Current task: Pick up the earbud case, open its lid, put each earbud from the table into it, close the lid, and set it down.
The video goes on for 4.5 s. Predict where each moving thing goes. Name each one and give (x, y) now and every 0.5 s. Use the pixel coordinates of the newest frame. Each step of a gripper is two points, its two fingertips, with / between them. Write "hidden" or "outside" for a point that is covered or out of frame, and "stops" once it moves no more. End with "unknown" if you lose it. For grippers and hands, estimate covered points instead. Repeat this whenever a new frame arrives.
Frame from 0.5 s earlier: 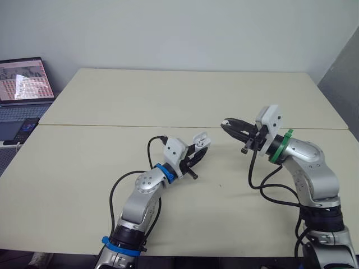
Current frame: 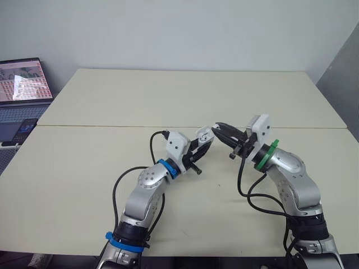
white earbud case: (205, 136) (205, 138) (204, 140) (204, 142) (205, 142) (208, 150) (211, 160) (214, 167) (211, 167) (208, 166)
white earbud: (216, 127) (213, 130) (211, 134) (209, 137) (209, 140) hidden hidden hidden hidden hidden
left gripper: (204, 137)/(211, 142) (204, 139)/(212, 144) (204, 141)/(212, 146) (204, 143)/(212, 148) (204, 143)/(212, 148) (207, 150)/(214, 156) (210, 159)/(217, 166) (211, 165)/(217, 174) (200, 164)/(210, 176) (190, 163)/(203, 177)
right gripper: (215, 123)/(211, 128) (213, 126)/(209, 132) (211, 130)/(207, 135) (211, 132)/(207, 139) (223, 128)/(213, 140) (223, 139)/(215, 148) (220, 152)/(216, 158) (222, 164)/(219, 167) (238, 166)/(232, 175) (255, 168)/(245, 183)

